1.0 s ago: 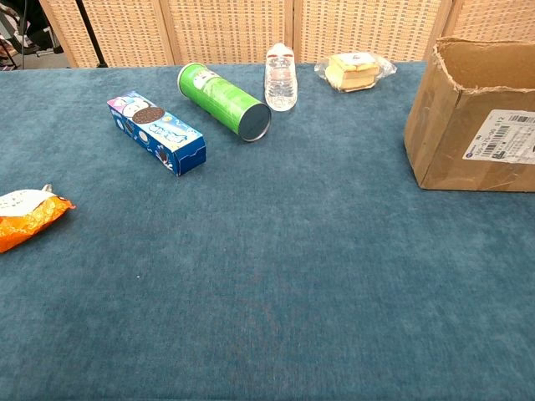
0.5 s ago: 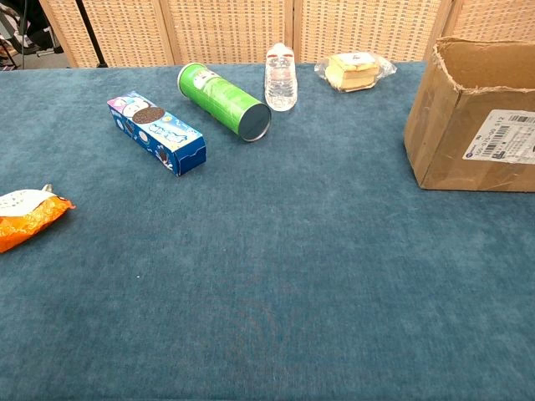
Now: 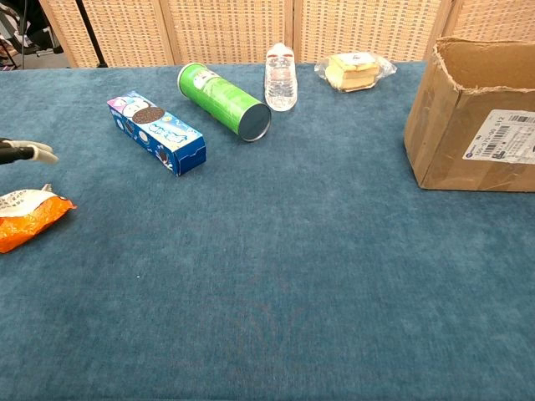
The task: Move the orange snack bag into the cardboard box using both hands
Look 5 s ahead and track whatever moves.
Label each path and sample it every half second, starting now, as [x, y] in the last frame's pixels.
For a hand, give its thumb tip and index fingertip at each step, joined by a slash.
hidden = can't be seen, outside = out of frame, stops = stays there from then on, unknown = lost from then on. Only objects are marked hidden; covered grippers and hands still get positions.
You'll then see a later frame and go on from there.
orange and white snack bag: [25, 217] [14, 221] [105, 156] [328, 181] [358, 246] [358, 246] [358, 246] [358, 246] [359, 246] [358, 243] [364, 202]
left robot hand: [0, 219]/[57, 160] [0, 238]/[27, 203] [69, 175]/[124, 130] [287, 195]/[347, 164] [312, 157]/[471, 64] [52, 69]/[109, 0] outside outside outside outside outside
right robot hand: outside outside outside outside outside outside outside [439, 246]/[309, 170] [408, 255]/[287, 199] [386, 259]/[303, 231] [385, 218]/[334, 201]

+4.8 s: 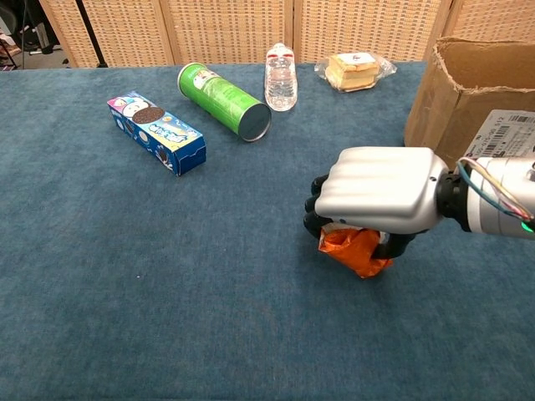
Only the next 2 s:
orange and white snack bag: [355, 239] [378, 147] [475, 2] [510, 53] hidden
right robot hand: [374, 254]/[324, 240] [402, 164]/[350, 143] [492, 3]/[456, 0] [515, 76]/[491, 48] [527, 53]/[531, 0]

